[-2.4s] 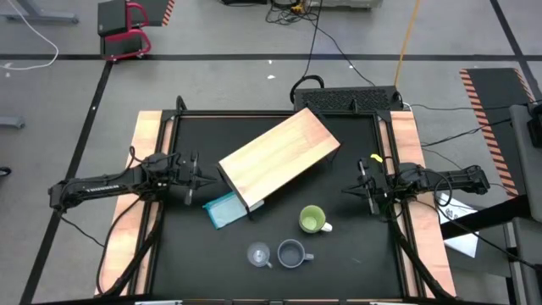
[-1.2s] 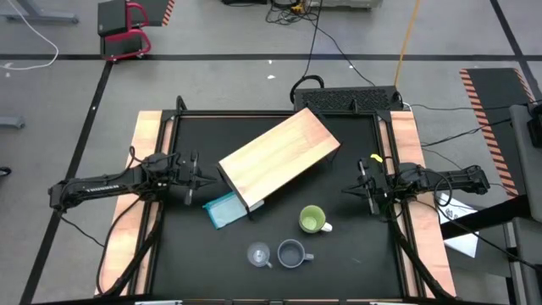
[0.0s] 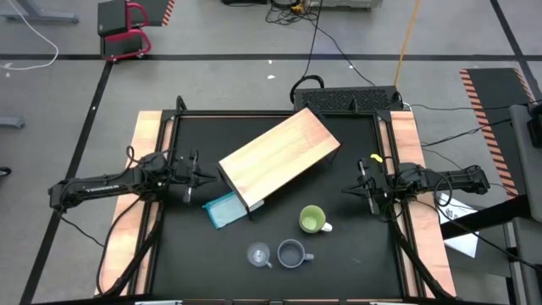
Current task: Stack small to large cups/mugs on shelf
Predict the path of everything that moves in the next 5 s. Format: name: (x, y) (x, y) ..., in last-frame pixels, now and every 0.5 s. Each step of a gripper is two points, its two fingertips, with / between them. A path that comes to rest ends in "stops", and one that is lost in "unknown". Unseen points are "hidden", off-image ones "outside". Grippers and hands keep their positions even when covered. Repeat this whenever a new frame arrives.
left gripper: (217, 178)/(217, 176) (214, 176)/(214, 175) (209, 181)/(209, 180) (215, 194)/(216, 192) (230, 212)/(230, 210) (242, 232)/(243, 230) (243, 249)/(244, 247) (254, 256)/(255, 253) (263, 255)/(263, 252) (270, 269)/(272, 266) (268, 269)/(271, 266)

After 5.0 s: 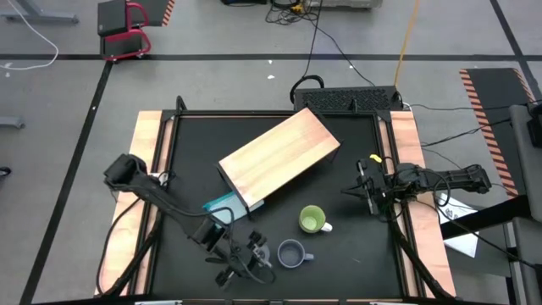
clear plastic cup: (259, 255) (259, 255) (259, 255) (259, 255) (259, 255) (259, 255) (261, 253) (260, 252) (261, 248) (262, 238) (252, 223)
left gripper: (268, 269)/(271, 266) (263, 271)/(272, 264) (260, 269)/(271, 259) (257, 267)/(270, 255) (255, 266)/(268, 253) (255, 265)/(266, 255) (256, 263)/(261, 258) (256, 262)/(259, 258) (254, 258)/(257, 253) (253, 247)/(255, 243) (242, 232)/(245, 228)

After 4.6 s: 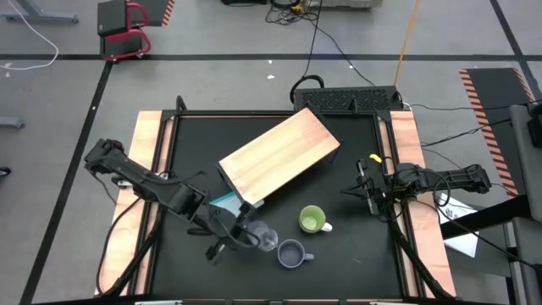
clear plastic cup: (263, 236) (250, 219) (237, 202) (225, 188) (217, 178) (227, 167) (233, 159) (241, 164) (248, 163) (248, 166) (247, 170)
left gripper: (252, 245)/(255, 241) (240, 229)/(242, 225) (228, 214)/(230, 210) (215, 200)/(216, 197) (207, 189)/(207, 186) (220, 179)/(220, 176) (227, 170)/(227, 168) (235, 175)/(235, 173) (241, 173)/(242, 170) (242, 174)/(243, 171) (241, 178)/(242, 174)

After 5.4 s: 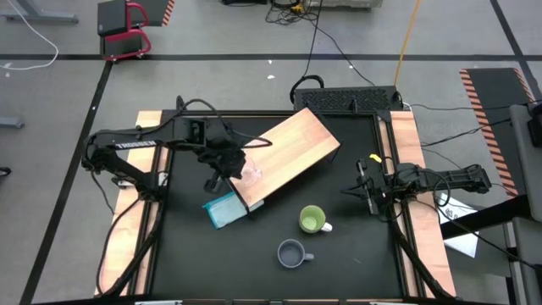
left gripper: (240, 180)/(241, 176) (240, 181)/(241, 178) (241, 180)/(243, 175) (243, 179)/(245, 172) (244, 178)/(248, 169) (240, 186)/(243, 179) (234, 197)/(236, 192) (228, 208)/(230, 205) (224, 219)/(226, 216) (219, 218)/(220, 216) (218, 219)/(218, 217)

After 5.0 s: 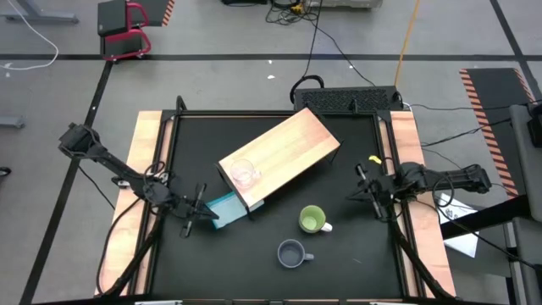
right gripper: (346, 197)/(346, 199) (348, 201)/(349, 203) (347, 208)/(348, 209) (344, 213)/(345, 214) (337, 217)/(338, 219) (329, 221)/(330, 223) (318, 230)/(319, 232) (309, 238)/(310, 240) (301, 249)/(302, 251) (293, 246)/(294, 247) (287, 243)/(289, 246)

